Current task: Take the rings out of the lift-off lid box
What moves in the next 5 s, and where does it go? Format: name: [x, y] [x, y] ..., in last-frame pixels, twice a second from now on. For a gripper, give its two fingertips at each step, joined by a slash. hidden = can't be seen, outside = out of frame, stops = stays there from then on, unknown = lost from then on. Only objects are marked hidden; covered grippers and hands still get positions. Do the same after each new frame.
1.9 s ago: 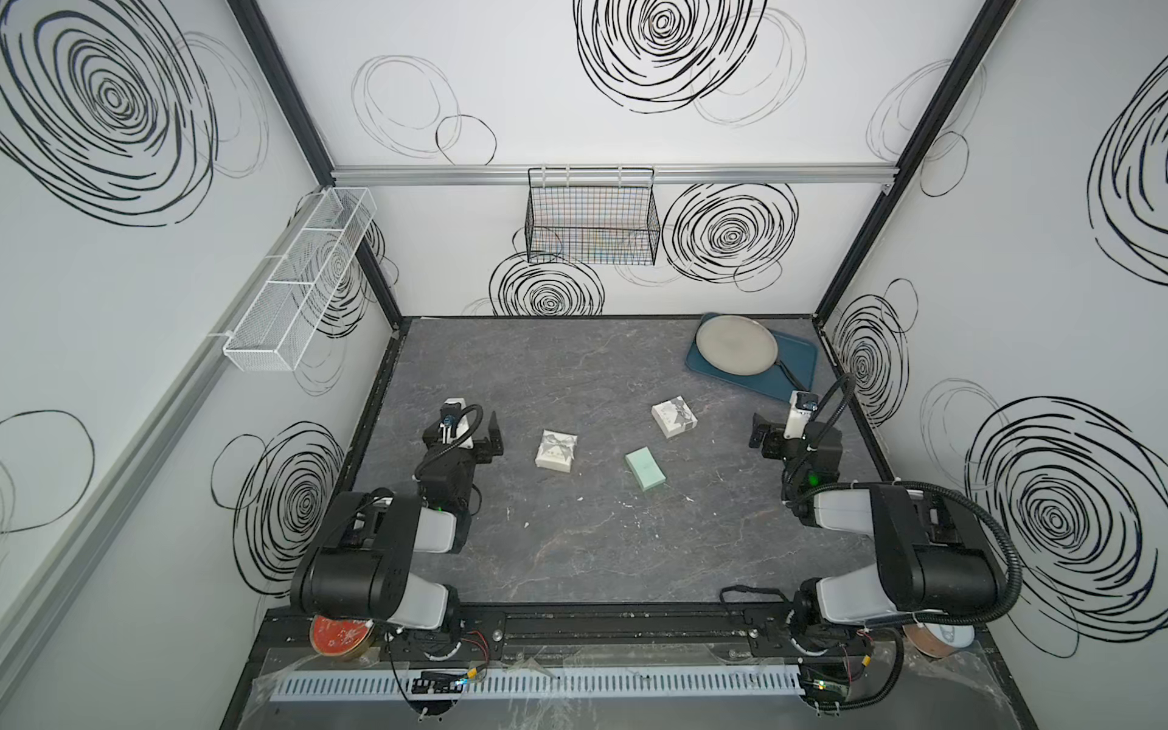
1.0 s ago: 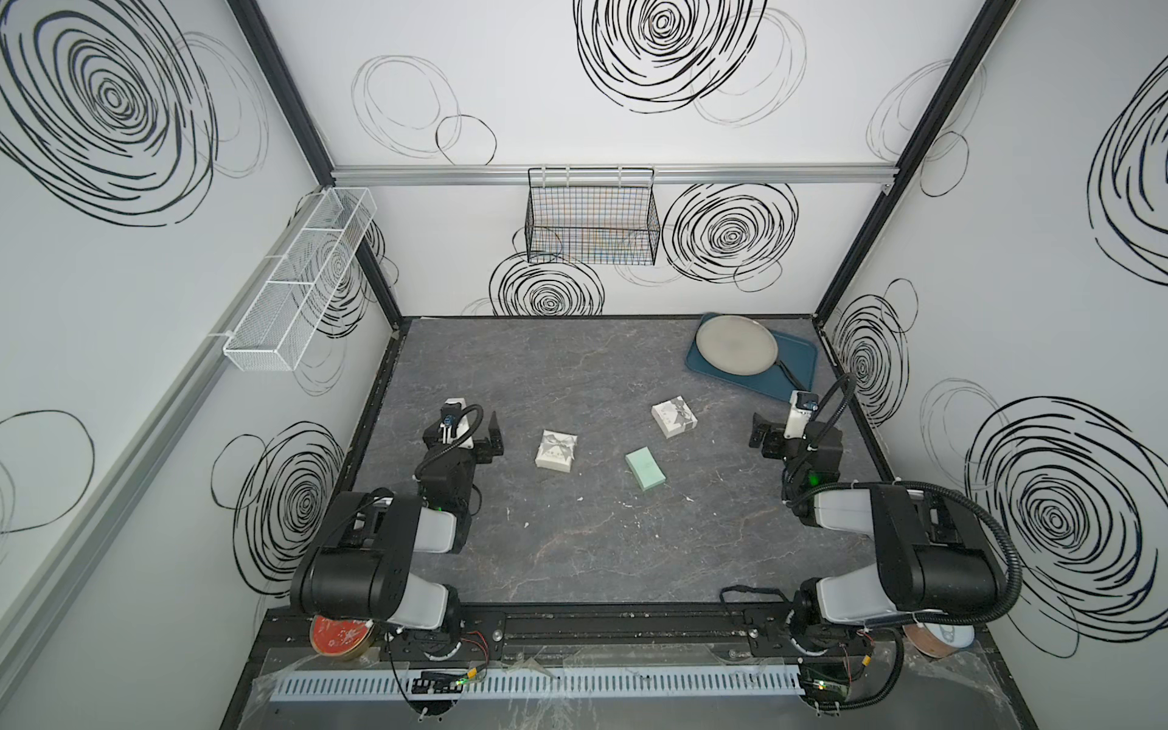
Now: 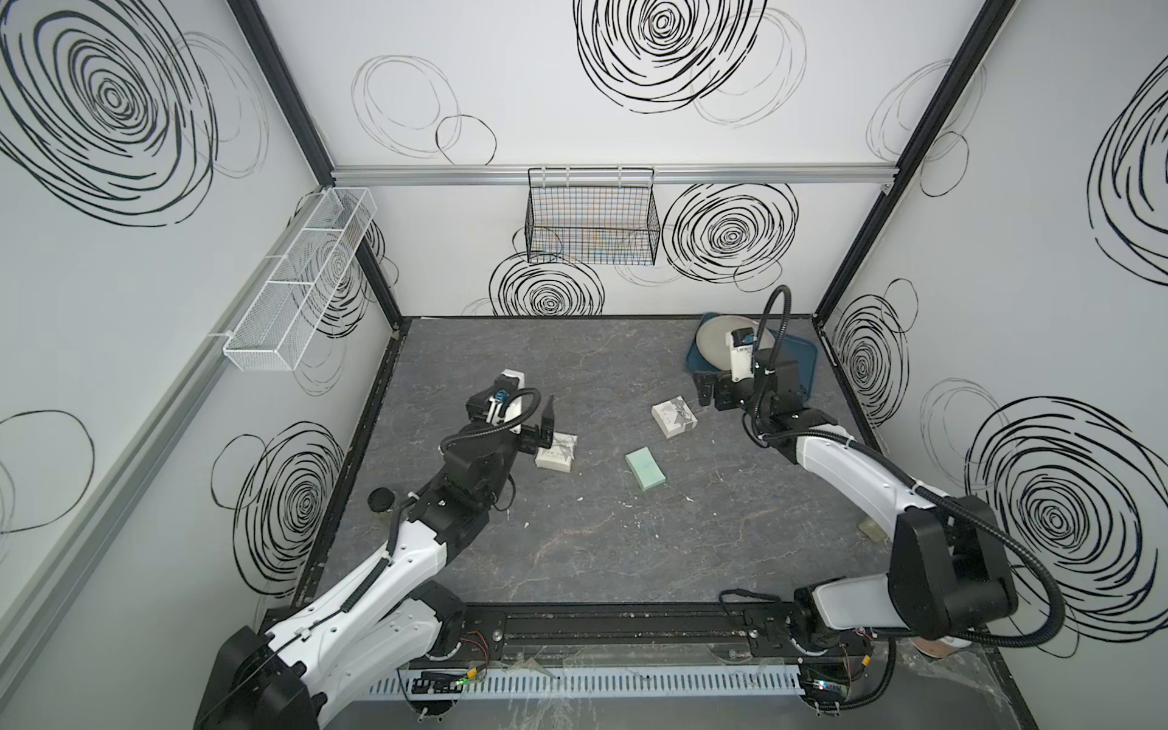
white box lid with bow: [673, 414] [673, 414] [673, 414] [673, 414] [674, 415] [678, 416] [685, 409] [672, 422] [656, 430] stops
white box base with black insert: [673, 420] [673, 420] [673, 420] [673, 420] [674, 420] [677, 421] [683, 413] [668, 423] [652, 432] stops
left gripper: [504, 394]/[551, 396] [529, 419]/[575, 432] [549, 438]/[594, 459] [553, 440]/[599, 462] [553, 440]/[599, 462] [555, 437]/[599, 460] [563, 424]/[600, 451] [595, 425]/[626, 469] [619, 426]/[645, 474] [626, 424]/[653, 467] [625, 425]/[652, 464]
right gripper: [694, 374]/[726, 378] [677, 389]/[696, 384] [663, 405]/[674, 394] [659, 423]/[675, 412] [661, 425]/[676, 415] [666, 421]/[678, 412] [669, 405]/[680, 399] [659, 416]/[668, 407] [643, 423]/[654, 414] stops

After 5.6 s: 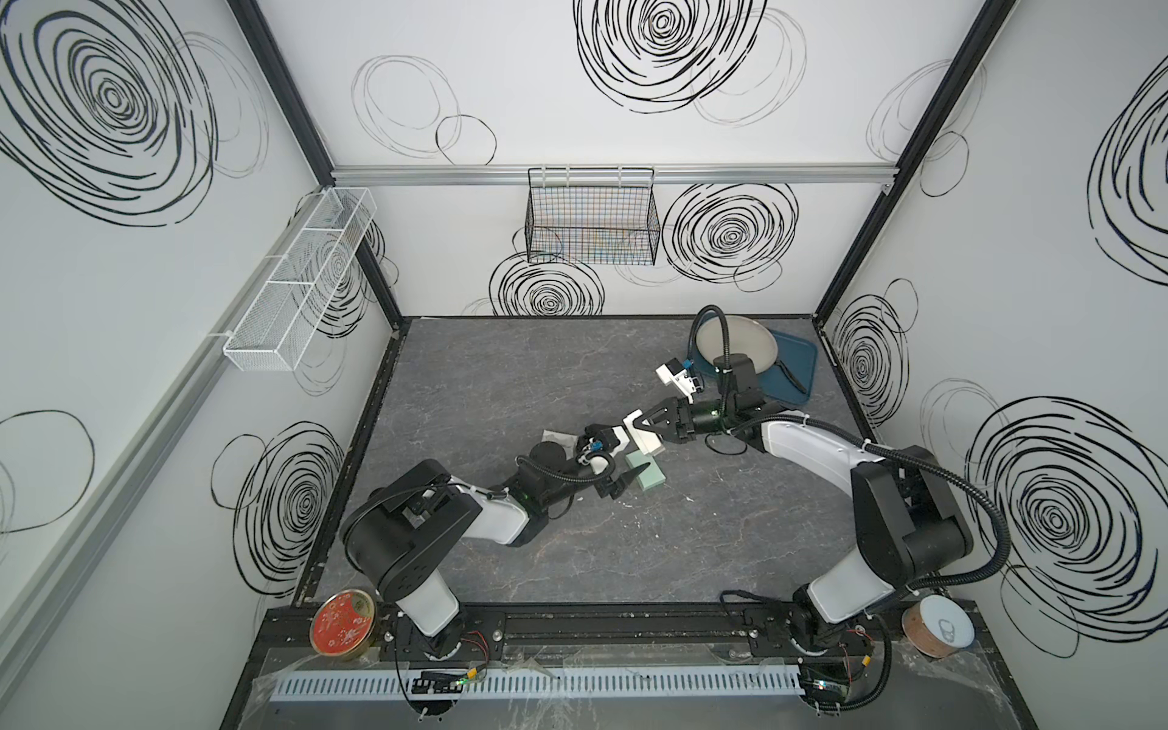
white box lid with bow: [646, 431] [645, 431] [645, 432] [644, 433] [643, 434] [642, 434] [644, 433] [649, 429] [669, 420] [697, 416] [712, 414]
right gripper: [633, 425]/[644, 414] [633, 426]/[643, 415] [632, 427]/[643, 416] [631, 427]/[642, 416] [630, 428]/[641, 417] [630, 429]/[641, 418] [631, 428]/[642, 417] [636, 423]/[647, 413] [655, 412]/[666, 404] [681, 410]/[693, 403] [698, 413]/[711, 406]

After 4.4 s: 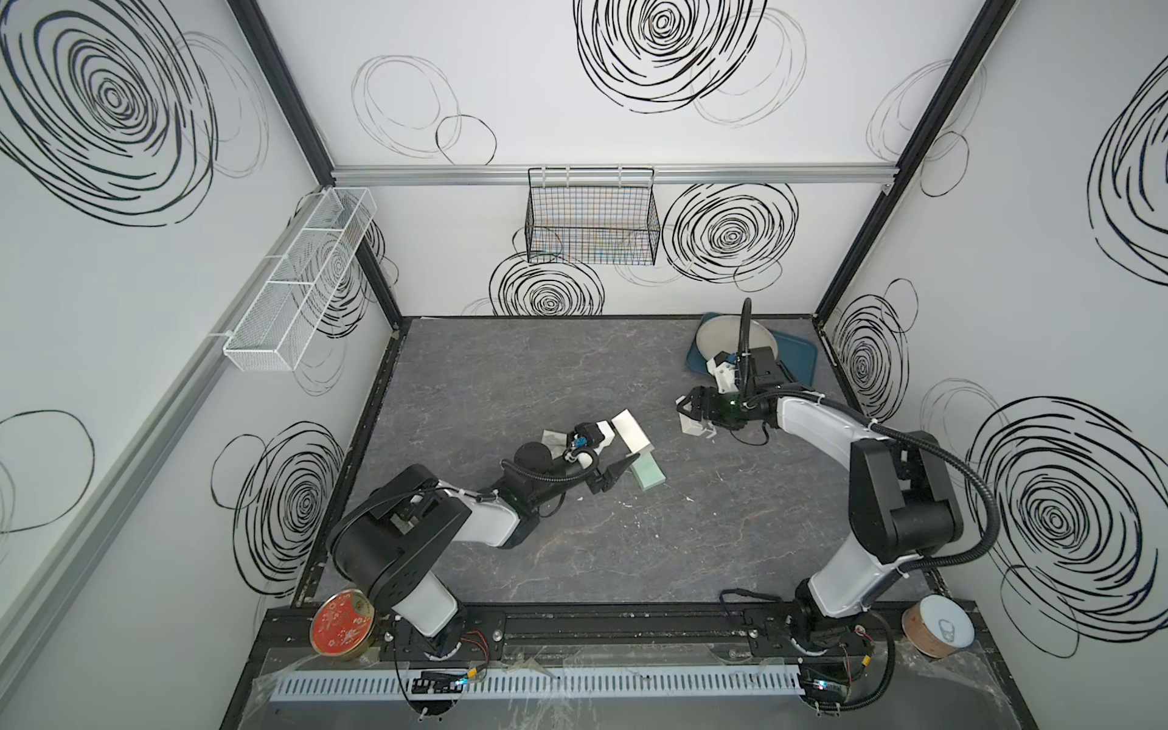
white box base with black insert: [631, 433] [633, 434] [633, 435] [633, 436] [634, 437] [637, 438] [639, 438] [640, 438] [642, 455] [644, 475] [646, 496]
left gripper: [617, 423]/[641, 454] [617, 423]/[642, 454] [618, 425]/[642, 456] [619, 425]/[642, 456] [619, 426]/[643, 458] [622, 427]/[646, 460] [624, 427]/[648, 460] [624, 427]/[650, 460] [613, 432]/[640, 464] [600, 438]/[628, 470] [587, 444]/[616, 475]
right gripper: [677, 409]/[688, 401] [699, 412]/[712, 407] [693, 414]/[707, 404] [688, 403]/[701, 392] [674, 394]/[684, 387] [654, 414]/[662, 408] [644, 427]/[651, 420] [640, 432]/[645, 426] [638, 452]/[643, 445] [637, 477]/[642, 468] [635, 502]/[641, 490]

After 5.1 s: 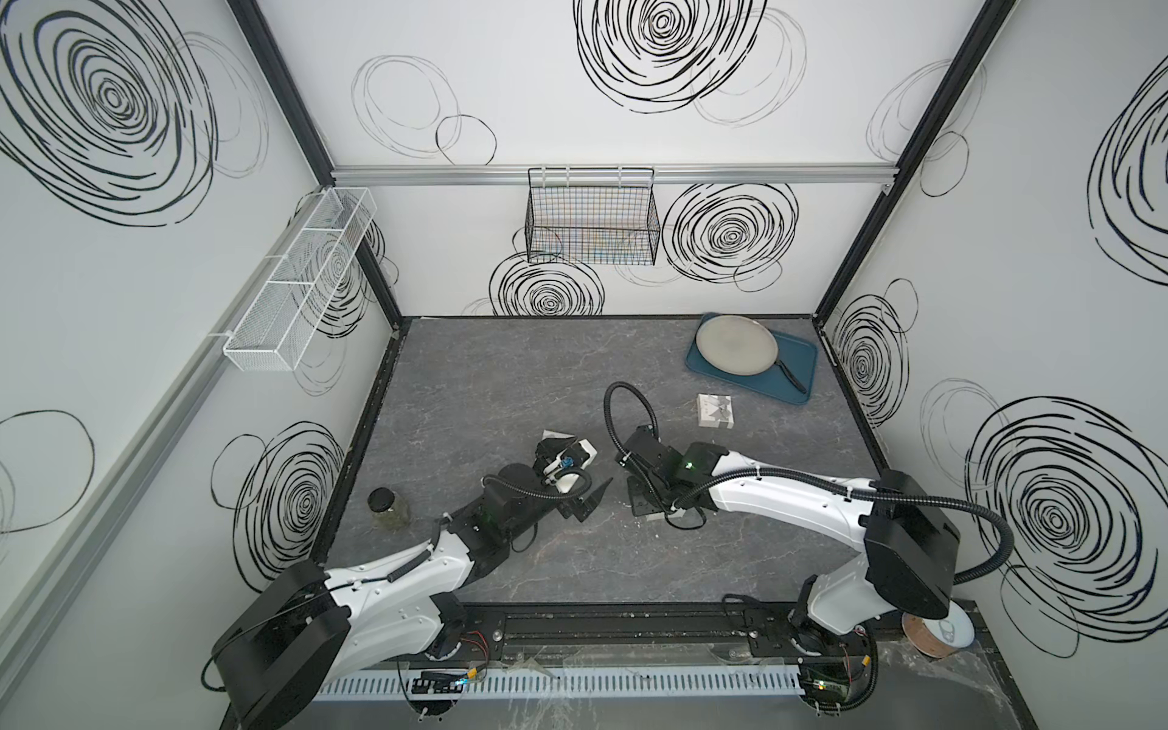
left gripper: [584, 445]/[613, 476] [583, 444]/[612, 475] [582, 443]/[611, 473] [579, 442]/[608, 473] [599, 438]/[622, 471] [633, 465]/[637, 478] [632, 472]/[632, 485] [632, 478]/[628, 491] stops
right gripper: [635, 507]/[641, 495] [626, 505]/[631, 492] [622, 497]/[631, 484] [615, 491]/[628, 480] [642, 476]/[644, 465] [644, 478]/[646, 469] [641, 481]/[643, 473] stops

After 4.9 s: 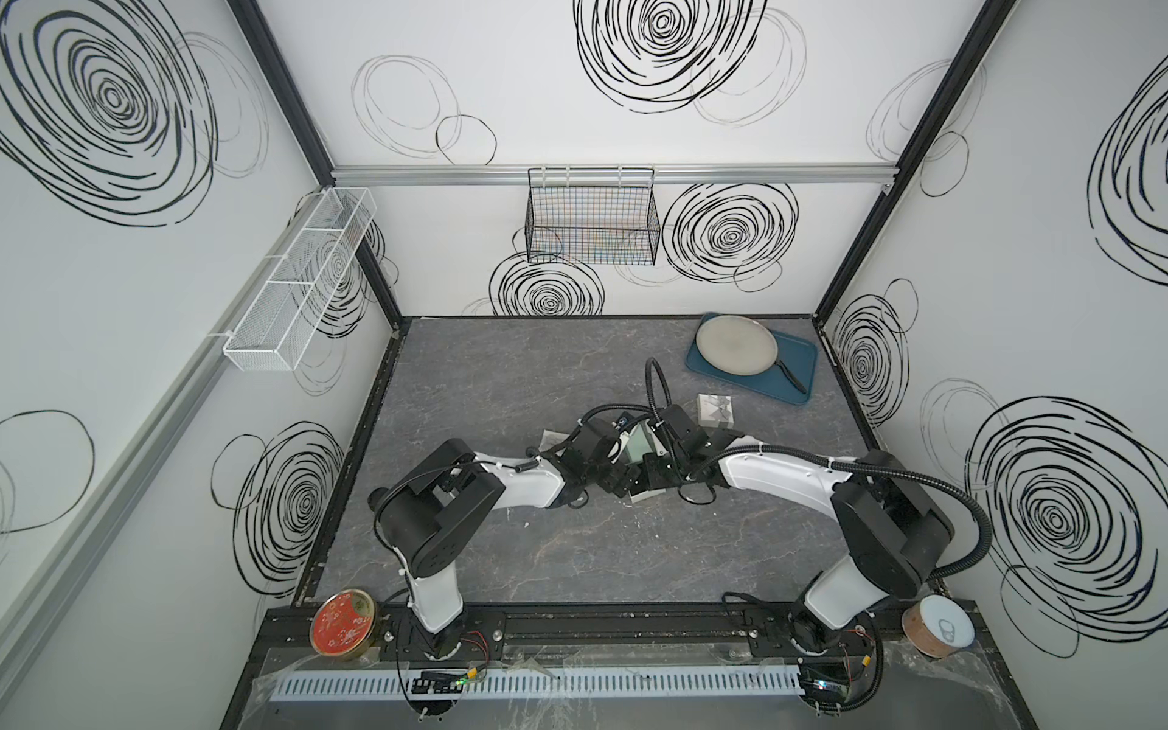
right gripper: [635, 484]/[637, 478] [637, 484]/[638, 478] [643, 484]/[643, 480] [638, 542]/[640, 538] [625, 562]/[627, 559] [627, 562]/[627, 556] [633, 547]/[633, 540] [639, 503]/[641, 495] [638, 477]/[640, 468] [631, 484]/[633, 474] [632, 484]/[633, 475]

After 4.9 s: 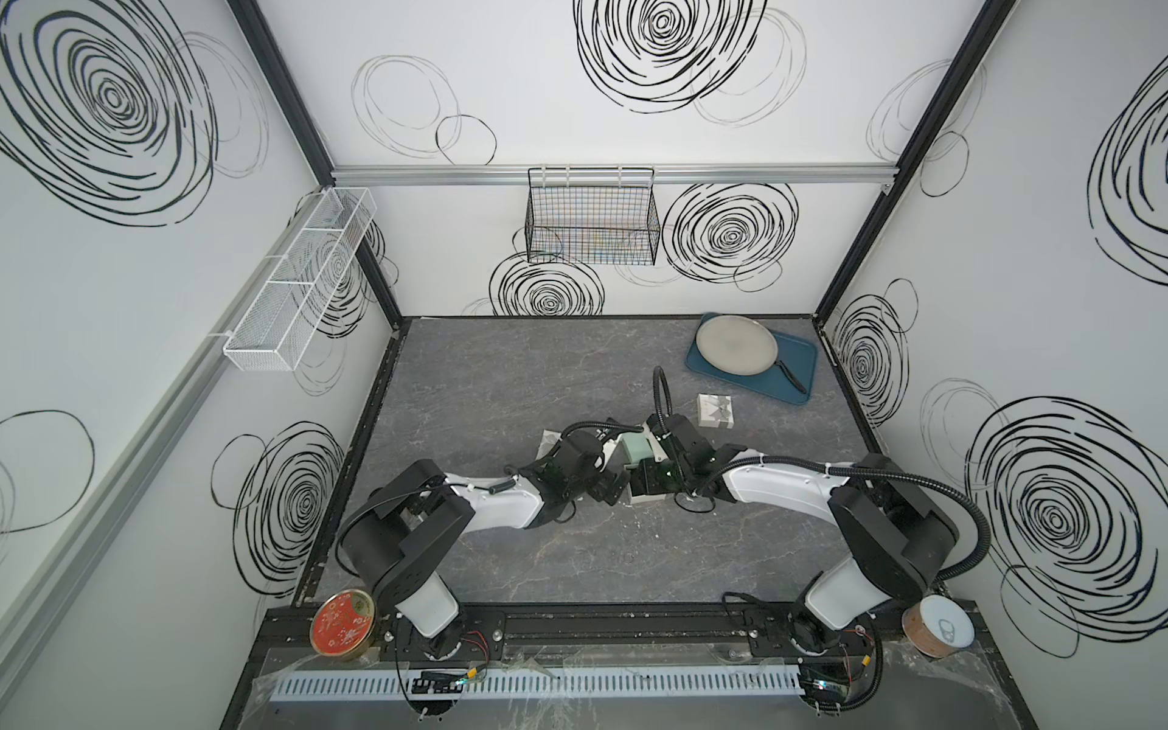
left gripper: [630, 480]/[619, 500] [631, 481]/[620, 501] [632, 483]/[621, 501] [633, 484]/[622, 502] [633, 484]/[622, 502] [632, 483]/[621, 501] [628, 476]/[617, 497] [626, 473]/[615, 495] [624, 473]/[612, 496] [613, 452]/[618, 485] [604, 448]/[621, 484]
right gripper: [631, 484]/[633, 474] [632, 484]/[634, 476] [633, 484]/[635, 477] [634, 483]/[635, 478] [636, 482]/[636, 478] [641, 490]/[641, 486] [645, 529]/[645, 525] [643, 549]/[643, 545] [640, 536]/[642, 529] [649, 498]/[653, 489] [645, 491]/[647, 480]

